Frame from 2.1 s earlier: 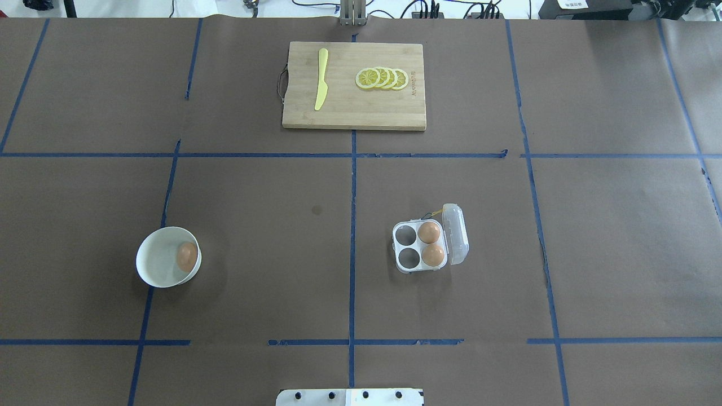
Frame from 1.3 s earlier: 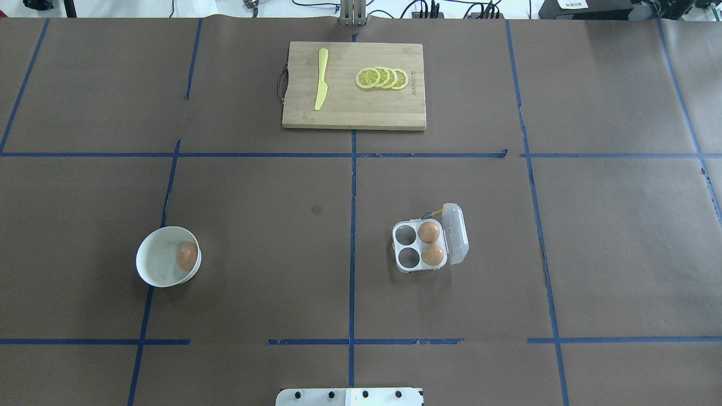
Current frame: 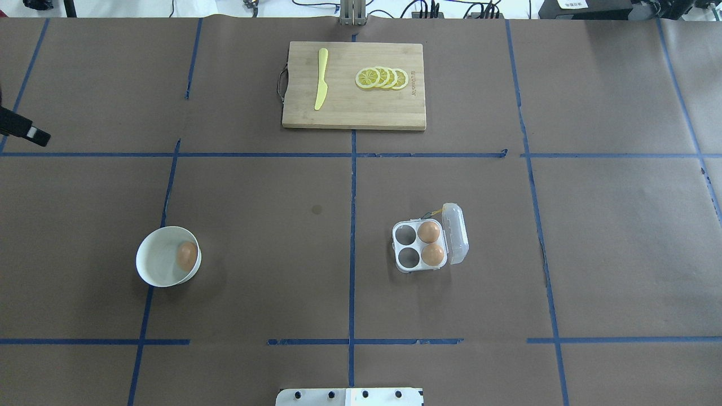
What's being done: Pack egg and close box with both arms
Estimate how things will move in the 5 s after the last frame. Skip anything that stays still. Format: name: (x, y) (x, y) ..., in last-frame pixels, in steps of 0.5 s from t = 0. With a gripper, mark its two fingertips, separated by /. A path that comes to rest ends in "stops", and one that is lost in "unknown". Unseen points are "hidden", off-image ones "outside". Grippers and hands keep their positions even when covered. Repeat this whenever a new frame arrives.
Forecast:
brown egg: (187, 256) (187, 256) (187, 256) (187, 256) (187, 256) (186, 258) (186, 259) (184, 261) (183, 263) (182, 246) (199, 193)
robot's left gripper: (23, 139)/(58, 148) (104, 205)/(143, 202) (134, 235)/(164, 232) (147, 249)/(174, 248) (158, 254)/(183, 253) (163, 253)/(186, 252) (168, 253)/(191, 252) (170, 257)/(193, 256) (173, 259)/(193, 259) (168, 240)/(187, 239) (195, 190)/(214, 187)

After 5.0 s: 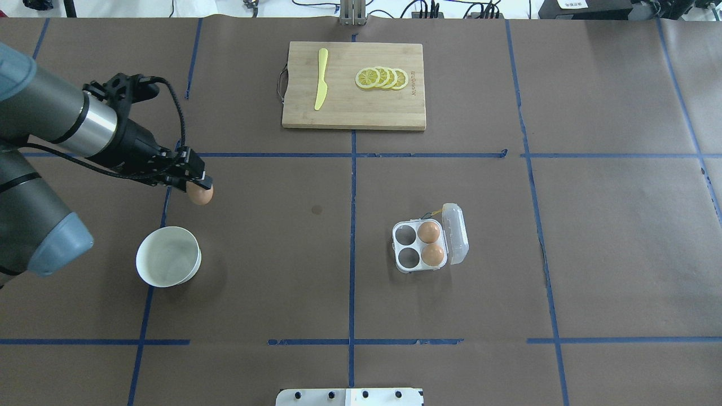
brown egg: (200, 192) (306, 221) (411, 247) (412, 253) (410, 258) stops
robot's left gripper: (197, 190)/(217, 187) (343, 233)/(364, 232) (399, 240)/(421, 240) (402, 243)/(425, 244) (386, 229)/(429, 230) (303, 178)/(343, 181) (249, 142)/(287, 147) (238, 134)/(275, 140) (189, 124)/(225, 134) (75, 84)/(110, 103) outside
robot's right gripper: outside outside outside outside outside (639, 174)/(676, 173) (487, 230)/(524, 235) (381, 227)/(424, 236) (418, 187)/(463, 200) (571, 141)/(614, 144) (707, 123)/outside

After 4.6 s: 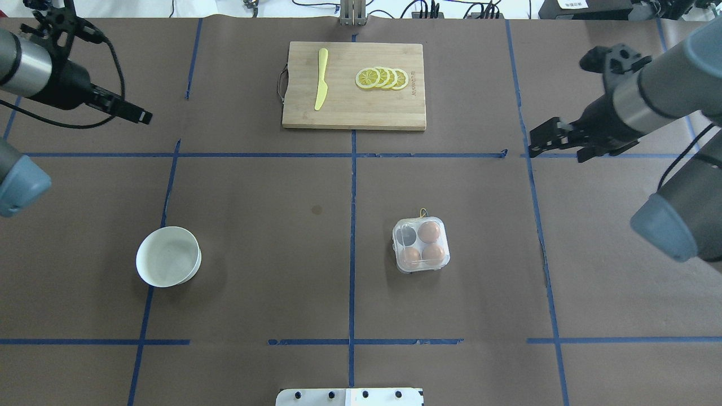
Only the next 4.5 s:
robot's left gripper: (48, 72)/(84, 93) outside outside outside outside outside outside outside outside outside
robot's right gripper: (600, 134)/(641, 135) (721, 123)/outside outside outside outside outside outside (716, 114)/outside (707, 123)/outside (708, 128)/outside

